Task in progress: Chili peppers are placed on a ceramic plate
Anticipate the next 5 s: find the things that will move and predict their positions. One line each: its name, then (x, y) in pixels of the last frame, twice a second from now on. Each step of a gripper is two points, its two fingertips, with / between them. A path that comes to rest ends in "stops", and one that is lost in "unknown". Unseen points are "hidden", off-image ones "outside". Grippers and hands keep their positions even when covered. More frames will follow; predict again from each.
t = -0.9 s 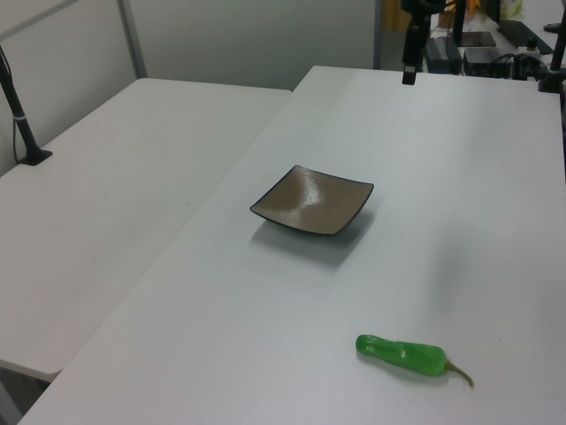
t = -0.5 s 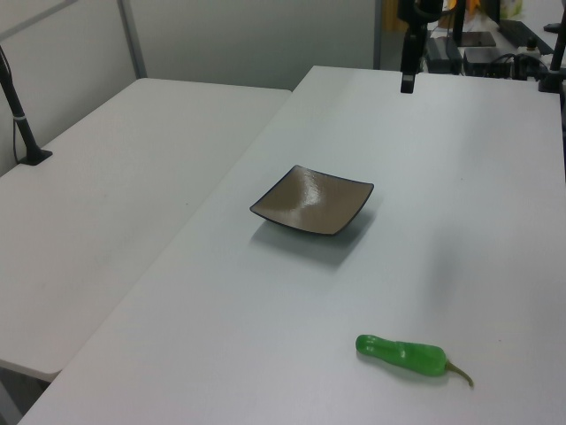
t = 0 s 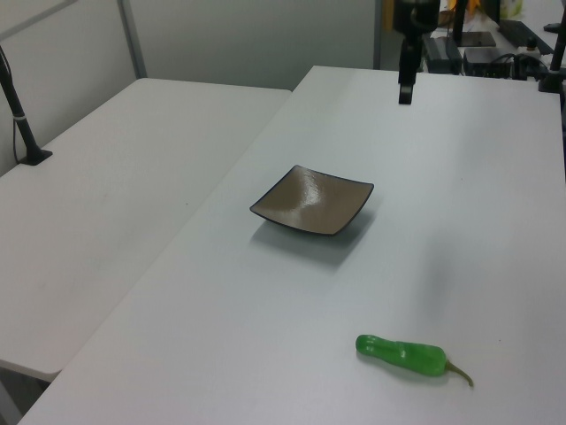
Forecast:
green chili pepper: (407, 357) (407, 357) (407, 357) (407, 357) (407, 357) (398, 341) (371, 284) (341, 214) (318, 176) (305, 178) (303, 191)
gripper: (409, 86)/(404, 105) (402, 152)/(403, 177) (391, 238)/(387, 269) (396, 299)/(391, 337) (401, 331)/(398, 371) (399, 346)/(398, 363) (367, 276)/(362, 290) (336, 202)/(327, 211) (312, 167)/(303, 173) (305, 176)/(296, 183) (303, 191)/(295, 198)

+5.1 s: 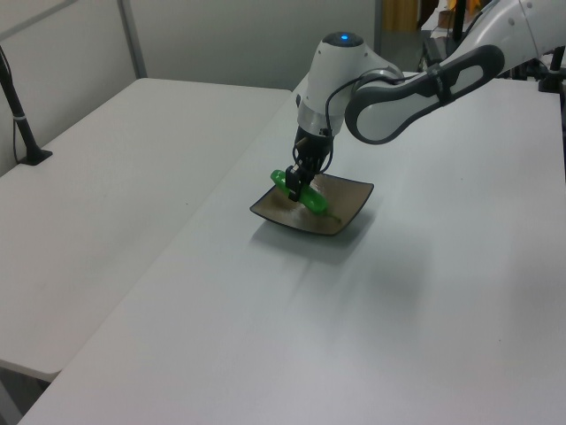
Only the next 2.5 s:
gripper: (302, 192)/(294, 199) (302, 194)/(291, 204) (308, 189)/(288, 206) (322, 159)/(301, 176) (386, 89)/(365, 107) (424, 69)/(406, 85)

